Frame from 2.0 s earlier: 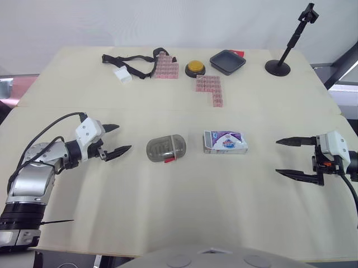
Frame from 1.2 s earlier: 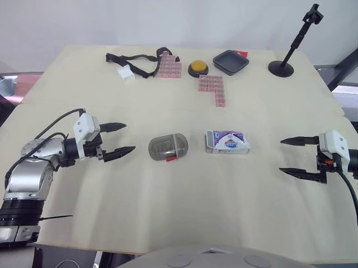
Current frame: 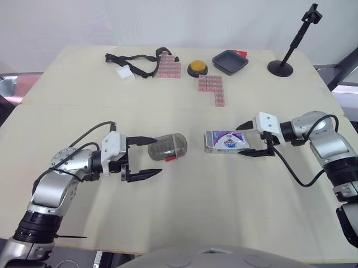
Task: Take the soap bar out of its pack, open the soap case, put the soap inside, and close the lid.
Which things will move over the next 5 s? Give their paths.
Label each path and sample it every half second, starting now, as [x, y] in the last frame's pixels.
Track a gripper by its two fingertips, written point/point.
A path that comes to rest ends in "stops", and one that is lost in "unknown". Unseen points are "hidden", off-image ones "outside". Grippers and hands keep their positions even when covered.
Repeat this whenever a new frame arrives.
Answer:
purple and white soap pack: [227, 142] [227, 142] [225, 141] [239, 145] [247, 145] [275, 150] [293, 135] [298, 112] [299, 117] [294, 119] [294, 120]
pink soap bar: hidden hidden [216, 142] [227, 146] [228, 146] [236, 147] stops
left gripper: [158, 141]/[163, 169] [157, 140]/[163, 169] [157, 140]/[163, 168] [156, 140]/[163, 168] [156, 140]/[163, 168] [157, 141]/[163, 169] [158, 140]/[164, 168] [159, 137]/[165, 164] [159, 135]/[165, 162] [159, 129]/[165, 157] [158, 124]/[164, 153]
right gripper: [235, 129]/[237, 152] [235, 131]/[234, 152] [239, 133]/[238, 148] [252, 135]/[253, 150] [260, 136]/[261, 151] [291, 142]/[290, 157] [309, 133]/[302, 145] [307, 119]/[296, 124] [305, 124]/[293, 128] [305, 123]/[286, 129] [289, 112]/[269, 124]

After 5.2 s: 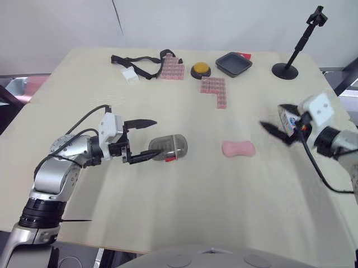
translucent gray soap case body: [163, 149] [161, 148] [162, 148] [162, 148] [162, 148] [162, 148] [163, 147] [175, 142] [187, 136] [190, 135] [191, 136]
translucent domed soap case lid: [181, 146] [179, 146] [180, 146] [180, 146] [180, 146] [180, 145] [181, 145] [195, 140] [210, 135] [213, 134] [214, 134]
gray slotted soap tray: [168, 149] [166, 149] [166, 149] [166, 149] [166, 149] [167, 148] [167, 148] [180, 142] [193, 136] [196, 136] [197, 137]
left gripper: [158, 122]/[163, 151] [157, 130]/[160, 157] [157, 132]/[158, 159] [157, 134]/[159, 159] [163, 136]/[165, 160] [164, 136]/[166, 159] [164, 137]/[167, 159] [177, 129]/[179, 154] [190, 121]/[192, 149] [194, 120]/[196, 149] [194, 121]/[197, 150]
right gripper: [278, 106]/[259, 121] [260, 136]/[256, 164] [261, 149]/[260, 176] [258, 153]/[256, 181] [257, 150]/[255, 178] [257, 150]/[255, 177] [258, 150]/[256, 178] [240, 143]/[236, 162] [223, 135]/[215, 147] [215, 134]/[208, 139] [214, 135]/[208, 135]

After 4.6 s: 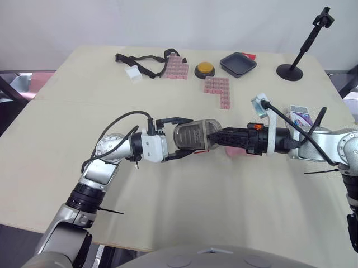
translucent gray soap case body: [191, 136] [191, 136] [191, 137] [192, 137] [191, 139] [190, 143] [189, 145] [190, 147] [189, 147] [181, 139] [178, 138]
translucent domed soap case lid: [214, 134] [214, 134] [214, 135] [216, 138] [229, 140] [256, 141] [283, 150] [278, 147] [279, 148] [281, 149] [275, 145]
gray slotted soap tray: [197, 136] [197, 137] [197, 137] [197, 138] [197, 139] [196, 143] [195, 145] [196, 147] [195, 147] [187, 139] [181, 138]
left gripper: [194, 121]/[196, 150] [194, 121]/[197, 150] [194, 121]/[197, 151] [194, 122]/[196, 152] [194, 124]/[196, 153] [192, 128]/[194, 157] [192, 130]/[193, 159] [193, 131]/[193, 160] [192, 132]/[192, 161] [184, 126]/[186, 152] [180, 126]/[180, 150]
right gripper: [214, 134]/[207, 136] [214, 135]/[208, 134] [214, 136]/[209, 133] [217, 138]/[212, 135] [229, 139]/[225, 137] [254, 140]/[251, 138] [279, 149]/[275, 148] [275, 146]/[271, 144] [272, 143]/[265, 142] [272, 122]/[258, 136] [256, 158]/[250, 186]

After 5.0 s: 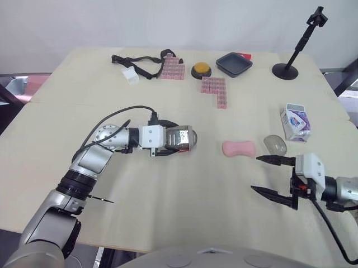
pink soap bar: [239, 149] [239, 149] [239, 149] [239, 149] [239, 149] [239, 149] [239, 149] [239, 148] [238, 148] [238, 148] [229, 137]
translucent gray soap case body: [178, 138] [182, 140] [186, 143] [190, 145] [180, 145] [169, 145] [163, 145] stops
gray slotted soap tray: [181, 138] [189, 141] [197, 144] [205, 147] stops
left gripper: [180, 126]/[180, 150] [185, 129]/[184, 152] [189, 131]/[188, 154] [194, 134]/[192, 156] [183, 134]/[181, 156] [173, 133]/[170, 155] [167, 134]/[163, 157] [170, 141]/[169, 170] [162, 154]/[165, 186] [151, 159]/[157, 190] [150, 159]/[157, 189]
right gripper: [256, 158]/[250, 186] [253, 158]/[247, 185] [250, 157]/[244, 184] [247, 157]/[241, 183] [249, 157]/[243, 183] [251, 157]/[245, 183] [252, 159]/[247, 185] [246, 145]/[244, 172] [236, 135]/[236, 160] [233, 138]/[233, 156] [226, 130]/[224, 145]

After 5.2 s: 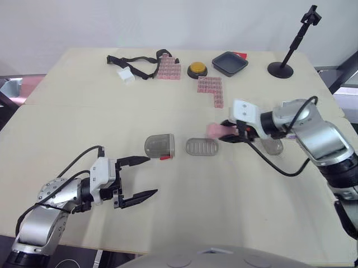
pink soap bar: [223, 131] [206, 142] [203, 145] [203, 146] [203, 146] [204, 147] stops
translucent gray soap case body: [159, 146] [160, 146] [160, 146] [160, 146] [160, 146] [162, 146] [163, 148] [165, 151] [166, 154] stops
left gripper: [151, 159]/[158, 190] [153, 157]/[161, 187] [155, 148]/[161, 177] [156, 137]/[160, 166] [160, 127]/[158, 152] [166, 131]/[163, 155] [168, 135]/[164, 159] [169, 139]/[164, 162] [169, 142]/[164, 166] stops
right gripper: [220, 124]/[218, 138] [203, 136]/[202, 150] [210, 139]/[207, 158] [223, 141]/[218, 165] [241, 160]/[231, 185] [247, 166]/[235, 189] [238, 157]/[228, 181] [226, 147]/[219, 171] [214, 137]/[210, 161] [211, 136]/[208, 158] [210, 139]/[207, 158]

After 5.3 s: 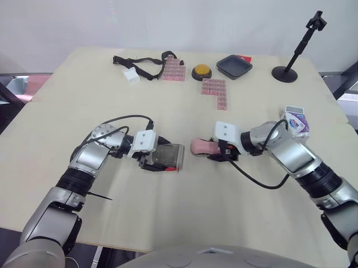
pink soap bar: [206, 147] [207, 151] [205, 153] [195, 149] [192, 151] [189, 152] [186, 154] [190, 154] [203, 154] [211, 155] [210, 156]
translucent gray soap case body: [168, 156] [173, 154] [176, 152] [181, 150] [181, 151] [181, 153] [181, 155] [180, 155] stops
gray slotted soap tray: [206, 149] [207, 153] [204, 155] [195, 151] [192, 153] [189, 154] [186, 156] [190, 156] [203, 155] [209, 157] [209, 158]
left gripper: [171, 143]/[167, 168] [176, 141]/[172, 166] [179, 139]/[176, 165] [185, 137]/[182, 162] [185, 139]/[182, 164] [185, 140]/[181, 166] [185, 142]/[181, 167] [183, 141]/[180, 167] stops
right gripper: [209, 140]/[206, 157] [210, 143]/[209, 162] [208, 145]/[208, 164] [201, 142]/[201, 160] [203, 145]/[202, 158] [204, 149]/[203, 156] [205, 152]/[204, 155] [207, 150]/[206, 154] [219, 148]/[219, 153] [230, 148]/[230, 154] [237, 149]/[237, 152]

